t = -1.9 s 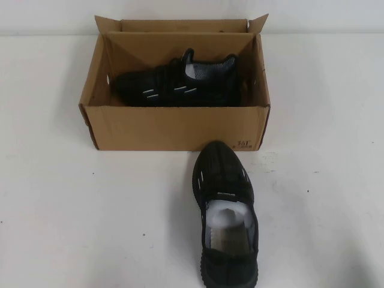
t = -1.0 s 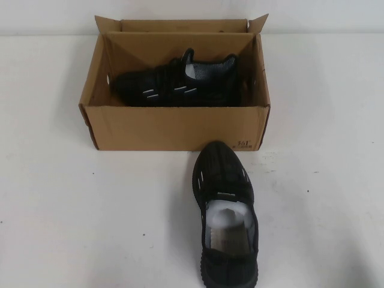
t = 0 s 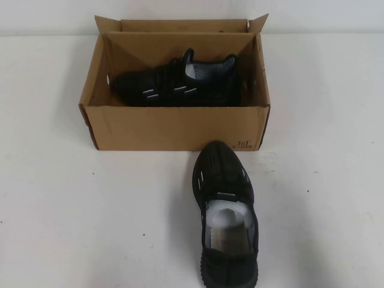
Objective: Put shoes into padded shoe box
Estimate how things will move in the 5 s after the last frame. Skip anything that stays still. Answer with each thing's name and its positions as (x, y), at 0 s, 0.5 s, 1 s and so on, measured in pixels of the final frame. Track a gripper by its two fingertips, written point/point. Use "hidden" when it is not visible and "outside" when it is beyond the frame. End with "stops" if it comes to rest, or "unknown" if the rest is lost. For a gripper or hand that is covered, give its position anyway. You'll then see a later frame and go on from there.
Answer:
black sneaker: (226, 216) (226, 216) (226, 216) (226, 216) (226, 216) (216, 164) (203, 100) (207, 75) (216, 60) (190, 70) (186, 74)
black robot gripper: outside outside (258, 218)/(245, 184) (240, 214)/(231, 182) (229, 205)/(226, 188) (218, 147)/(221, 137) (206, 78)/(216, 72) (213, 56)/(223, 53) (223, 47)/(233, 46) (199, 54)/(209, 54) (191, 61)/(201, 61)

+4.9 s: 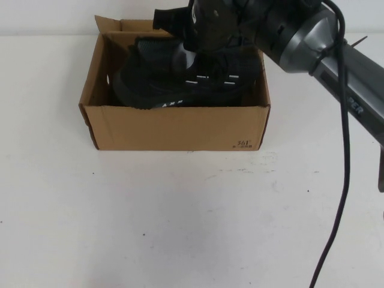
black sneaker: (187, 74) (184, 74) (180, 71) (179, 75) (179, 85) (179, 88) (179, 89) (181, 97) (183, 104) stops
black robot gripper: (191, 61)/(202, 61) (187, 61)/(197, 60) (182, 58)/(192, 58) (177, 65)/(187, 65) (173, 77)/(183, 77) (171, 79)/(181, 79) (171, 81)/(181, 81) (173, 91)/(184, 91) (170, 96)/(193, 95) (172, 63)/(216, 63) (157, 59)/(195, 61)

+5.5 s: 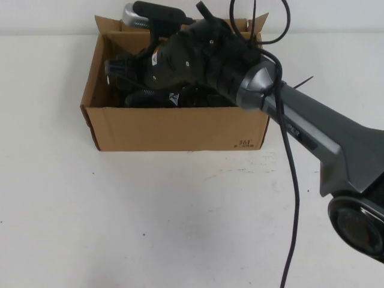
black robot gripper: (128, 87)/(144, 91) (124, 98)/(137, 101) (124, 104)/(135, 107) (128, 107)/(138, 108) (129, 109)/(139, 111) (127, 110)/(137, 112) (132, 98)/(142, 99) (175, 61)/(185, 62) (256, 49)/(267, 49) outside outside

